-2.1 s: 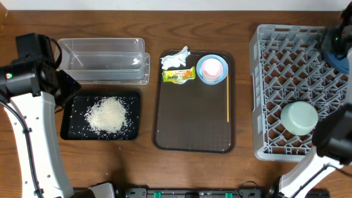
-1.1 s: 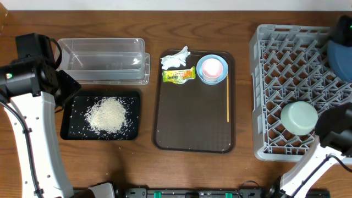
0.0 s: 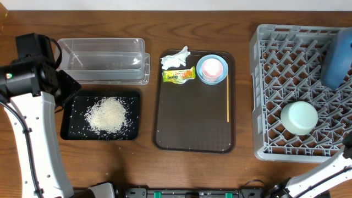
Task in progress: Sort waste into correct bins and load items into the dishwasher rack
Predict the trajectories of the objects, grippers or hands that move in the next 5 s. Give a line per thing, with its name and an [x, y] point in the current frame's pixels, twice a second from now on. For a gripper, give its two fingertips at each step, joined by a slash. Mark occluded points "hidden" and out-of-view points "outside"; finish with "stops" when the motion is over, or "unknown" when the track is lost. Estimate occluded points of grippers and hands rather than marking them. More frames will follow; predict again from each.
dark blue plate: [338, 59] [342, 68] [346, 86] hidden hidden [346, 98] stops
pink cup: [212, 69] [212, 69] [212, 69] [212, 69] [212, 69] [212, 69] [212, 69] [211, 66] [211, 63] [241, 61] [282, 63]
robot's right gripper: outside outside outside outside [272, 29]/[298, 34] [195, 59]/[205, 55] [197, 68]/[205, 65] [201, 74]/[208, 72] [203, 67]/[203, 67] [244, 43]/[244, 43] [288, 57]/[288, 57]

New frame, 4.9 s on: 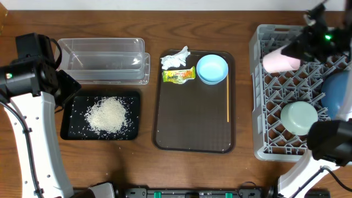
pink cup: [281, 61] [283, 65] [281, 65] [278, 67] [281, 69] [288, 81] [288, 81] stops
robot's right gripper: [284, 55]/[284, 55] [290, 61]/[290, 61] [289, 60]/[289, 60] [286, 65]/[286, 65] [294, 71]/[294, 71] [314, 82]/[316, 86] [297, 62]/[310, 69] [290, 65]/[290, 65] [294, 75]/[294, 75] [305, 84]/[306, 85] [230, 51]/[251, 48]

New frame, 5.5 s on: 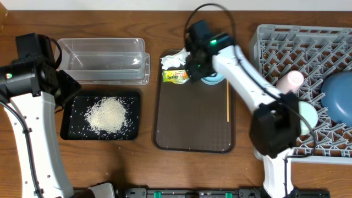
light blue bowl: [212, 69] [212, 69] [212, 70] [240, 58] [287, 36] [325, 39] [329, 42] [324, 43] [320, 45] [322, 52] [323, 59]
robot's right gripper: [192, 78]/[208, 70] [196, 77]/[205, 71] [200, 77]/[203, 75] [202, 66]/[202, 66] [267, 25]/[267, 25] [326, 33]/[326, 33] [332, 24]/[332, 24] [318, 37]/[318, 37] [326, 41]/[326, 42] [344, 48]/[345, 52] outside

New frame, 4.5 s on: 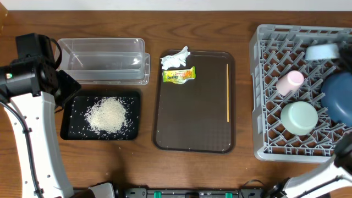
light blue bowl: [322, 52] [323, 59] stops
robot's right gripper: [344, 48]/[345, 52] outside [325, 36]/[332, 40] [325, 52]/[332, 56] [332, 60]/[332, 60] [344, 36]/[344, 36] [328, 55]/[328, 55] [333, 50]/[335, 51] [299, 37]/[312, 42] [219, 79]/[237, 78] [218, 89]/[234, 88]

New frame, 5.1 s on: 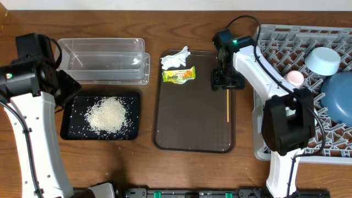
wooden chopstick: [228, 93] [228, 93] [228, 93] [227, 93] [231, 81] [253, 62] hidden hidden hidden hidden hidden
robot's left gripper: [42, 111]/[67, 90] [42, 111]/[67, 90] [42, 111]/[67, 90] [42, 111]/[67, 90] [42, 111]/[67, 90] [42, 111]/[67, 90] [42, 111]/[67, 90] [42, 111]/[67, 90] [42, 111]/[67, 90] [42, 111]/[67, 90] [61, 111]/[84, 90]
robot's right gripper: [217, 90]/[234, 89] [216, 90]/[231, 89] [219, 86]/[232, 86] [219, 90]/[231, 89] [225, 89]/[225, 89] [260, 54]/[260, 54] [274, 52]/[274, 52] [262, 61]/[275, 62] [276, 47]/[307, 52] [335, 56]/outside [335, 56]/outside

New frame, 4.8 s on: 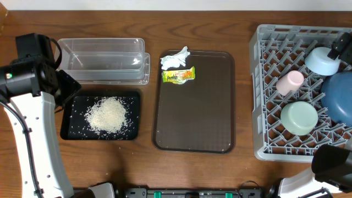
yellow-green snack wrapper: [179, 75] [179, 75] [179, 75] hidden [179, 75] [179, 75] hidden hidden hidden hidden [111, 64]
robot's left gripper: [42, 111]/[67, 90] [107, 92]/[125, 73] [158, 60]/[185, 61] [177, 68]/[193, 81] [186, 70]/[199, 83] [183, 68]/[195, 79] [186, 72]/[190, 76] [188, 69]/[189, 70] [159, 31]/[160, 31] [109, 31]/[109, 31] [103, 46]/[108, 28]

